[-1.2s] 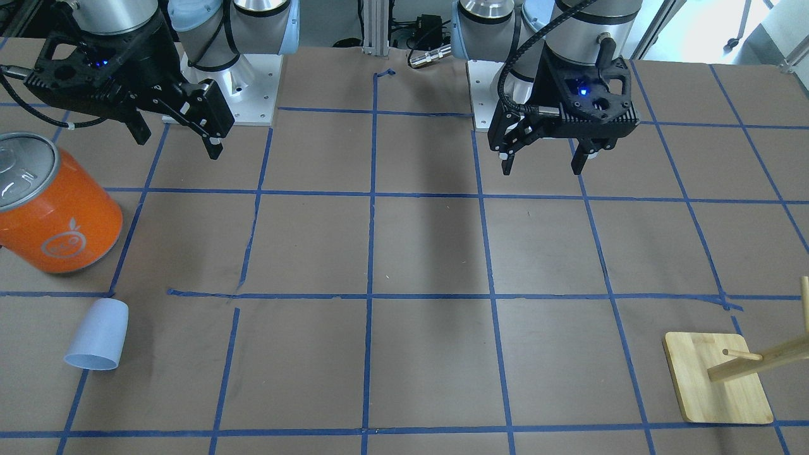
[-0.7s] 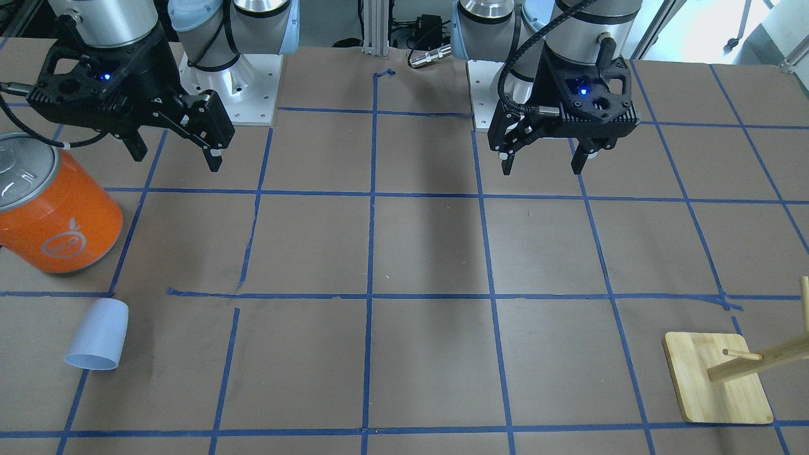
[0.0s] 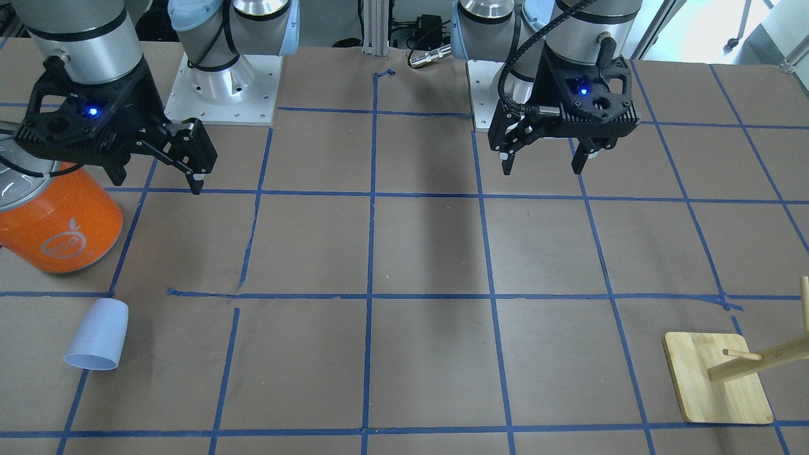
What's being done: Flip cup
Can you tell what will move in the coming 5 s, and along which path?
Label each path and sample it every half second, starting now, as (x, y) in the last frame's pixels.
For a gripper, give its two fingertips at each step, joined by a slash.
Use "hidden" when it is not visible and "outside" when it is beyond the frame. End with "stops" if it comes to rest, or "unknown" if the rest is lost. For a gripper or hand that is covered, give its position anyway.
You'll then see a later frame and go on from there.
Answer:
light blue cup: (99, 335) (99, 335) (99, 335) (99, 335) (99, 335) (99, 335) (99, 335) (99, 335) (98, 335) (99, 332) (116, 320)
robot's right gripper: (196, 190)/(126, 182) (130, 267)/(62, 256) (89, 332)/(22, 327) (91, 352)/(28, 349) (106, 360)/(50, 358) (122, 351)/(68, 351) (125, 351)/(72, 350) (126, 361)/(74, 360) (126, 359)/(80, 359) (108, 355)/(89, 355) (120, 342)/(104, 343)

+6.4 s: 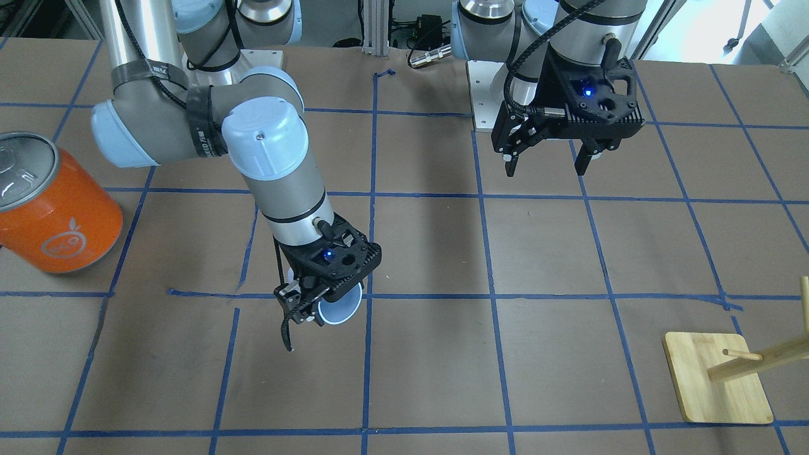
light blue cup: (335, 300) (340, 300) (345, 300) (350, 300) (357, 299) (364, 298) (370, 295) (377, 292) stops
robot's left gripper: (574, 172)/(511, 174) (574, 172)/(511, 174) (575, 172)/(511, 174) (574, 172)/(511, 174) (574, 172)/(511, 174) (574, 172)/(511, 174) (574, 172)/(511, 174) (574, 172)/(511, 174) (574, 172)/(511, 174) (575, 171)/(511, 172) (559, 179)/(497, 176)
robot's right gripper: (347, 301)/(335, 311) (376, 291)/(370, 303) (384, 298)/(383, 310) (380, 295)/(381, 307) (386, 293)/(387, 305) (389, 294)/(390, 306) (396, 291)/(397, 302) (402, 287)/(403, 299) (403, 272)/(407, 310) (399, 273)/(403, 314) (374, 269)/(371, 313)

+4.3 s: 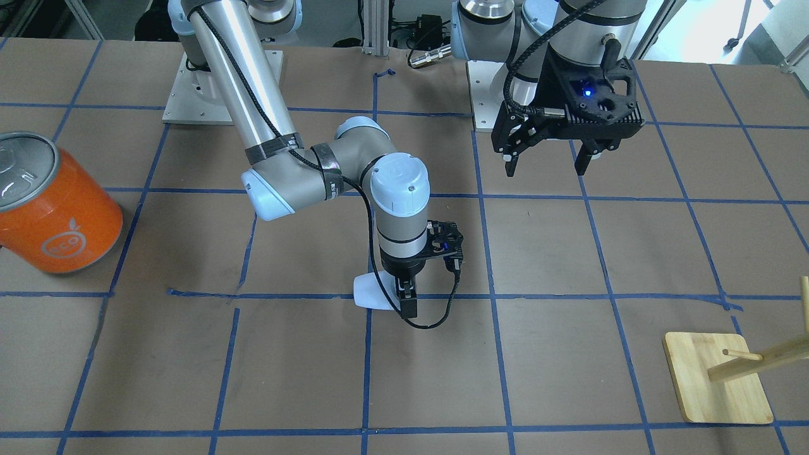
light blue cup: (380, 292) (382, 293) (384, 294) (384, 294) (384, 294) (384, 294) (383, 294) (401, 304) (428, 320) (466, 337) (561, 364)
robot's left gripper: (575, 172)/(511, 174) (569, 172)/(506, 172) (541, 196)/(484, 190) (503, 238)/(457, 230) (471, 275)/(433, 268) (442, 298)/(410, 294) (401, 294)/(370, 289) (386, 293)/(370, 290) (394, 300)/(389, 299) (456, 332)/(454, 332) (552, 361)/(549, 361)
robot's right gripper: (403, 272)/(407, 312) (389, 274)/(389, 316) (345, 259)/(335, 304) (279, 222)/(249, 270) (259, 168)/(206, 203) (240, 150)/(172, 167) (234, 155)/(166, 157) stops

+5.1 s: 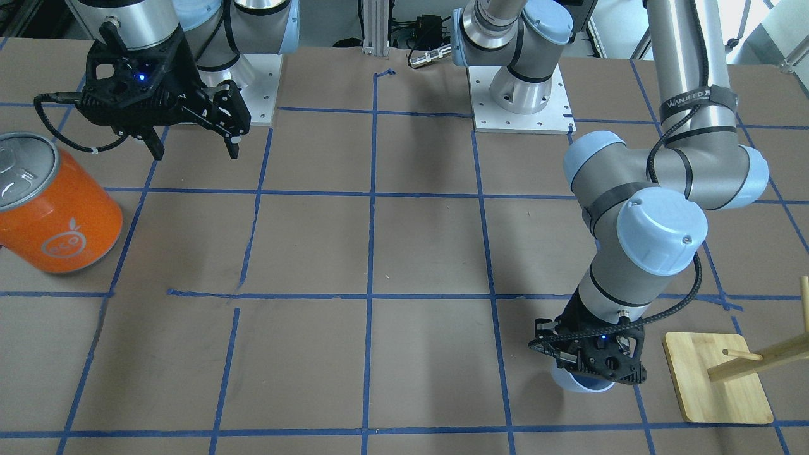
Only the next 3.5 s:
robot's left gripper: (562, 364)/(559, 364) (568, 370)/(565, 369) (563, 363)/(560, 363) (572, 362)/(557, 359) (605, 340)/(548, 332) (603, 243)/(541, 234) (587, 168)/(524, 158) (570, 168)/(508, 161)

